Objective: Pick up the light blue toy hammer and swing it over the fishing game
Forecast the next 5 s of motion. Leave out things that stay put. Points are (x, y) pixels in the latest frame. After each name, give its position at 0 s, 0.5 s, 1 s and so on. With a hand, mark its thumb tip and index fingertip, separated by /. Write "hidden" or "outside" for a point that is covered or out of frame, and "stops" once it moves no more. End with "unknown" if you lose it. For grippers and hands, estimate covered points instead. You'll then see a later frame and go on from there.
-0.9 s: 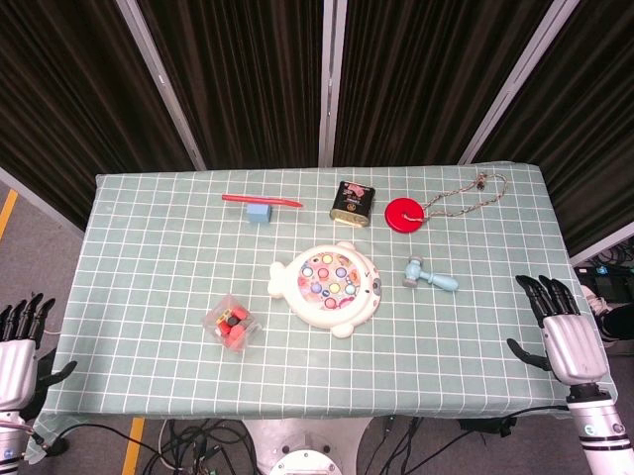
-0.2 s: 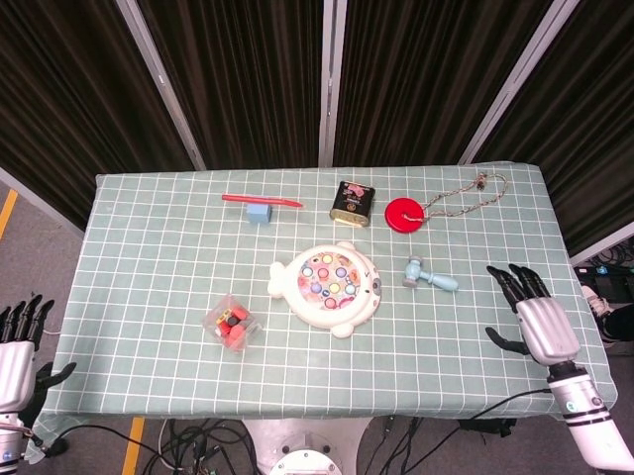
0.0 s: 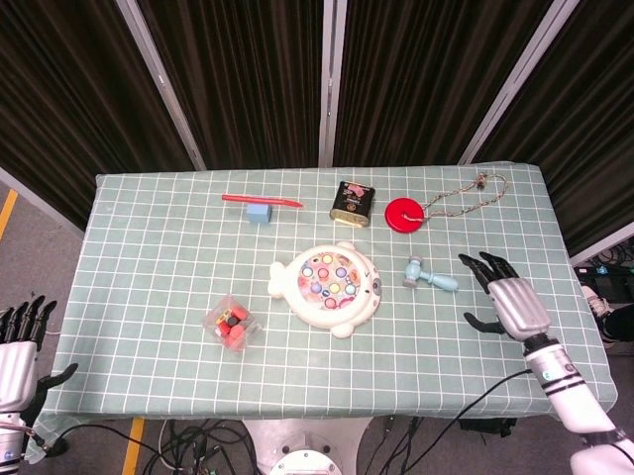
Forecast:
light blue toy hammer: (428, 276) (428, 276) (428, 276) (425, 283) (435, 304) (445, 321) stops
right robot hand: (465, 314)/(459, 255) (428, 283)/(415, 240) (422, 276)/(410, 237) (413, 288)/(398, 248) (425, 314)/(407, 274) (439, 339)/(421, 296) (450, 349)/(432, 304) (454, 343)/(440, 289) (462, 333)/(444, 292) (450, 330)/(437, 300) (445, 330)/(435, 307)

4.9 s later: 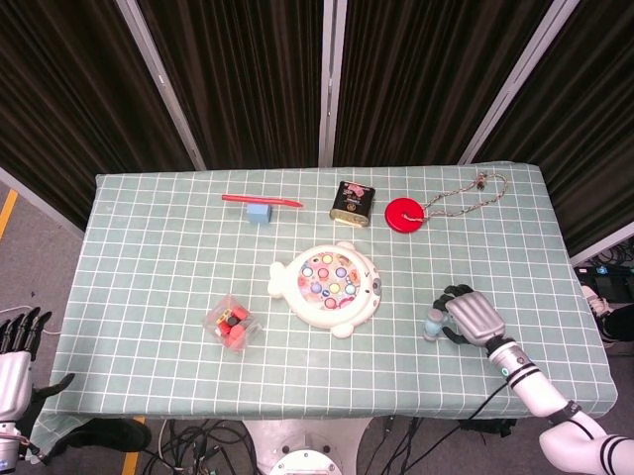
light blue toy hammer: (448, 320) (450, 323) (450, 322) (448, 320) (451, 301) (405, 285) (355, 273) (343, 274) (348, 272) (375, 269) (422, 271)
right robot hand: (444, 329)/(434, 306) (449, 334)/(439, 313) (447, 331)/(438, 311) (444, 327)/(438, 308) (445, 307)/(440, 288) (400, 289)/(392, 271) (352, 277)/(340, 259) (342, 279)/(329, 260) (346, 279)/(333, 258) (371, 276)/(361, 254) (416, 277)/(406, 253)

